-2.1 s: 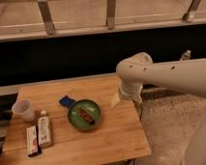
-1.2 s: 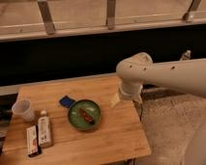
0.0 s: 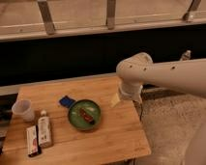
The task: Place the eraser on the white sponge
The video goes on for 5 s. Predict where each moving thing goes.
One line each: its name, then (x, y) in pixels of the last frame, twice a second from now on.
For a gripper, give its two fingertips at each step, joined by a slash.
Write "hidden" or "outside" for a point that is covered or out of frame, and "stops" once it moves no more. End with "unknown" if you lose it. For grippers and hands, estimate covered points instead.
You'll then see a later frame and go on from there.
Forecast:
robot's right gripper: (114, 107)/(137, 101) (107, 102)/(128, 93) (82, 101)/(101, 87) (56, 111)/(75, 92) (56, 111)/(75, 92) (44, 114)/(63, 94) (21, 121)/(47, 102) (13, 124)/(42, 108) (10, 128)/(38, 109) outside/(24, 126) outside/(25, 135)

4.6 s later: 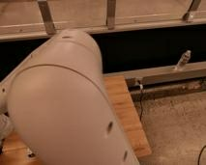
black eraser with white label: (33, 141) (33, 141) (33, 141) (33, 141) (34, 141) (35, 140) (33, 142) (30, 145) (26, 144) (27, 135) (35, 120)
robot's right gripper: outside/(24, 128) outside/(26, 136) (2, 159)/(28, 136) (2, 159)/(28, 136) (7, 158)/(32, 138) (12, 157)/(36, 138) (15, 156)/(39, 138) (23, 149)/(30, 144) (24, 146)/(25, 144) (24, 134)/(25, 133) (32, 119)/(33, 117)

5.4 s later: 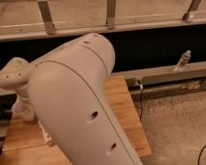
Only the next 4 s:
robot's right gripper: (39, 109)/(40, 108) (42, 103)/(43, 102) (46, 103)/(47, 101) (57, 94)/(58, 93) (60, 93)/(60, 92) (61, 95)/(62, 94) (65, 99)/(66, 98) (63, 102)/(69, 96) (58, 106)/(71, 92)

